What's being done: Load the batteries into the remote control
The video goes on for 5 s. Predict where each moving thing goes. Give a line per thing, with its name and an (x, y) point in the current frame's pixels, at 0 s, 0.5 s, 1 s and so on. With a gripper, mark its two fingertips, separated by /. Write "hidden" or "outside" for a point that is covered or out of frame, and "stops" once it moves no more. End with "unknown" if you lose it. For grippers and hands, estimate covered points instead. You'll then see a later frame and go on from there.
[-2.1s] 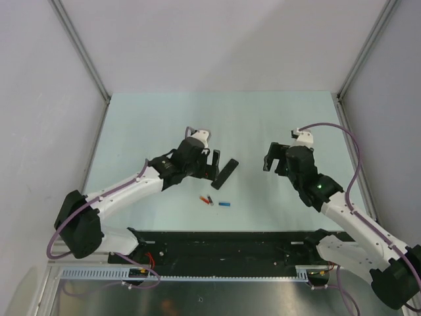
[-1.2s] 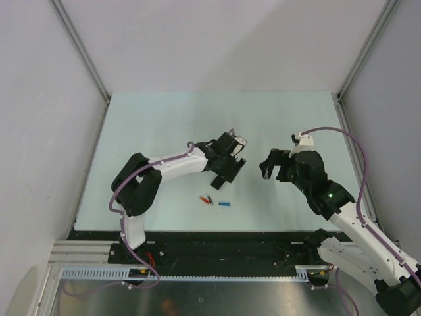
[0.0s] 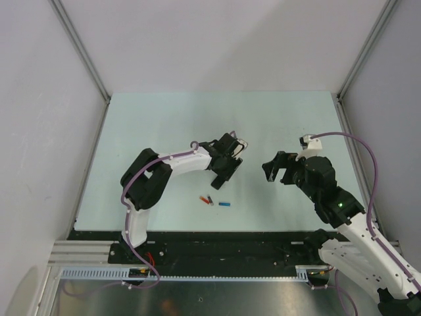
black remote control: (225, 174) (224, 168) (226, 147) (225, 149) (225, 146) (227, 147) (228, 150) (231, 152) (232, 155) (228, 161) (223, 161)
black battery cover: (218, 182) (217, 178) (221, 162) (223, 167) (226, 165) (227, 166) (228, 168) (232, 170) (234, 171) (231, 175) (227, 175)
robot's left gripper: (220, 171)/(228, 178) (221, 169)/(227, 173) (223, 146)/(230, 150) (226, 151)/(228, 154) (227, 143)/(226, 146) (230, 147)/(229, 150) (230, 149)/(229, 151) (223, 143)/(222, 149) (220, 146)/(228, 153) (225, 157)/(235, 161) (234, 158)/(236, 159)
robot's right gripper: (264, 165)/(285, 165) (265, 165)/(286, 165) (261, 164)/(279, 164) (239, 168)/(248, 165) (232, 170)/(237, 163) (224, 169)/(229, 162) (222, 168)/(225, 164) (226, 171)/(229, 167) (228, 176)/(235, 173) (225, 180)/(233, 176) (225, 182)/(233, 178)

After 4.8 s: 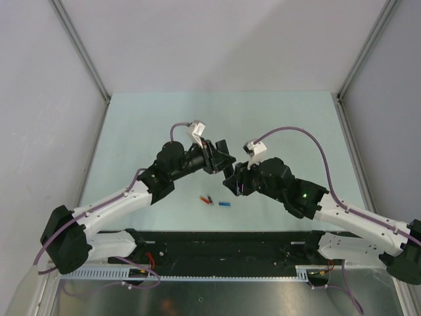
black remote control: (226, 162) (216, 158) (205, 161) (200, 160) (201, 162) (200, 161) (200, 162) (199, 163) (201, 164) (203, 162) (213, 169)
black battery cover: (230, 176) (221, 173) (214, 175) (210, 172) (210, 174) (210, 174) (210, 174) (210, 174) (212, 176) (212, 176) (219, 184)
robot's left gripper: (231, 157)/(235, 159) (228, 155)/(229, 155) (210, 155)/(210, 155) (203, 151)/(204, 151) (204, 154)/(205, 154) (203, 153)/(204, 154) (204, 154)/(205, 155) (203, 154)/(204, 154) (204, 155)/(205, 155) (203, 154)/(204, 154) (219, 164)/(220, 163)
robot's right gripper: (224, 182)/(232, 178) (223, 182)/(241, 173) (229, 168)/(242, 170) (213, 167)/(221, 170) (209, 166)/(215, 169) (208, 168)/(214, 171) (208, 169)/(212, 171) (209, 169)/(212, 171) (209, 169)/(216, 173) (218, 163)/(233, 160) (220, 186)/(238, 180)

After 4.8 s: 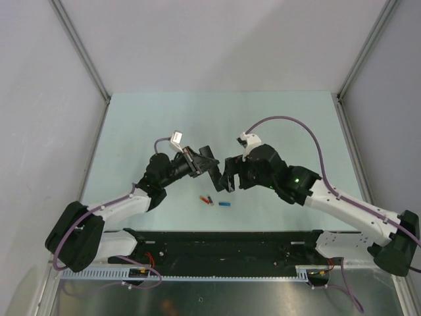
black remote control: (212, 169) (216, 170) (216, 171) (215, 170) (215, 170) (212, 169) (201, 170) (187, 167) (172, 163) (163, 161) (161, 164)
black battery cover: (218, 183) (220, 185) (220, 185) (221, 185) (222, 186) (226, 188) hidden (207, 234) (207, 234) (207, 234) hidden
robot's left gripper: (217, 161)/(218, 161) (221, 164)/(222, 164) (221, 164)/(222, 164) (221, 164)/(222, 164) (221, 163)/(222, 163) (217, 161)/(218, 161) (205, 166)/(206, 166) (190, 156)/(190, 156) (174, 153)/(175, 153) (161, 155)/(162, 154) (161, 158)/(161, 157)
robot's right gripper: (220, 181)/(238, 175) (216, 188)/(233, 181) (217, 188)/(229, 183) (218, 188)/(227, 184) (220, 187)/(227, 183) (234, 178)/(240, 176) (250, 173)/(257, 173) (224, 205)/(233, 200) (203, 221)/(220, 216) (197, 241)/(214, 237) (195, 238)/(212, 236)

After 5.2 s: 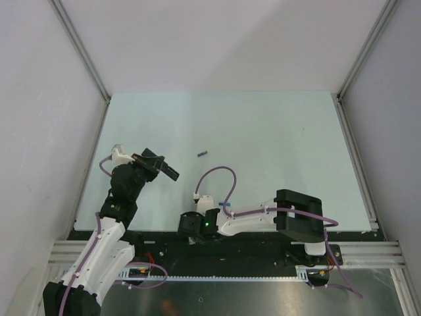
black remote control: (160, 165) (160, 165) (160, 165) (160, 165) (160, 165) (161, 167) (161, 167) (169, 171) (176, 174) (183, 178) (189, 179)
robot's left gripper: (161, 158)/(161, 157) (160, 158)/(161, 157) (160, 159)/(161, 158) (161, 159)/(161, 158) (161, 159)/(161, 158) (161, 161)/(162, 160) (161, 161)/(162, 160) (163, 161)/(163, 160) (181, 168)/(181, 167) (189, 171)/(189, 171) (192, 177)/(193, 177)
robot's right gripper: (196, 237)/(212, 235) (204, 237)/(214, 236) (205, 236)/(218, 234) (210, 234)/(221, 232) (220, 235)/(226, 235) (218, 235)/(219, 235) (219, 234)/(219, 234) (241, 191)/(241, 191) (263, 161)/(263, 161) (259, 156)/(265, 157) (242, 161)/(254, 161)

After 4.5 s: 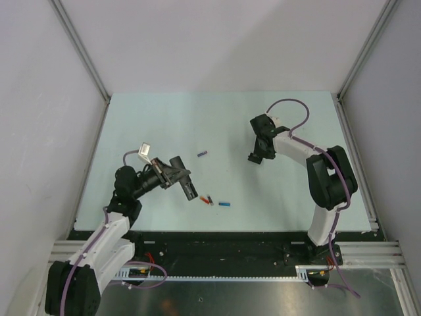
black remote control: (184, 178) (189, 179) (195, 180) (201, 180) (203, 175) (204, 176) (205, 176) (206, 176) (199, 175) (185, 172) (180, 173)
robot's left gripper: (189, 171)/(189, 171) (193, 177)/(193, 177) (199, 178)/(200, 178) (208, 174)/(208, 174) (210, 168)/(210, 168) (211, 171)/(212, 171) (212, 174)/(212, 174) (213, 175)/(213, 175) (212, 175)/(212, 175) (190, 166)/(190, 166) (185, 169)/(185, 169)
robot's right gripper: (259, 156)/(266, 157) (242, 161)/(253, 161) (237, 189)/(246, 187) (215, 181)/(224, 179) (207, 187)/(211, 185) (207, 190)/(208, 190) (209, 190)/(210, 189) (210, 190)/(211, 190) (214, 189)/(218, 188) (227, 203)/(235, 199) (224, 203)/(231, 198)

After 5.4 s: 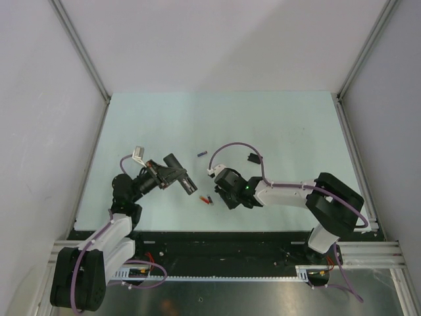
black remote control: (180, 174) (180, 174) (180, 174) (180, 174) (181, 176) (181, 178) (181, 180) (181, 180) (181, 181) (181, 181) (189, 169)
blue battery: hidden hidden hidden hidden hidden (229, 193) (229, 193) (230, 193) (230, 193) (231, 193) (229, 171)
robot's left gripper: (185, 170)/(185, 169) (185, 170)/(185, 169) (185, 170)/(185, 170) (185, 170)/(185, 170) (186, 172)/(186, 172) (185, 173)/(186, 173) (185, 175)/(186, 175) (185, 176)/(186, 176) (186, 176)/(186, 176) (186, 176)/(186, 176) (199, 162)/(199, 161)
robot's right gripper: (227, 203)/(229, 201) (231, 198)/(232, 197) (230, 198)/(237, 195) (227, 192)/(234, 189) (228, 195)/(234, 192) (229, 191)/(235, 188) (223, 182)/(229, 179) (225, 188)/(229, 185) (225, 190)/(228, 188) (228, 188)/(228, 188) (228, 163)/(228, 163)

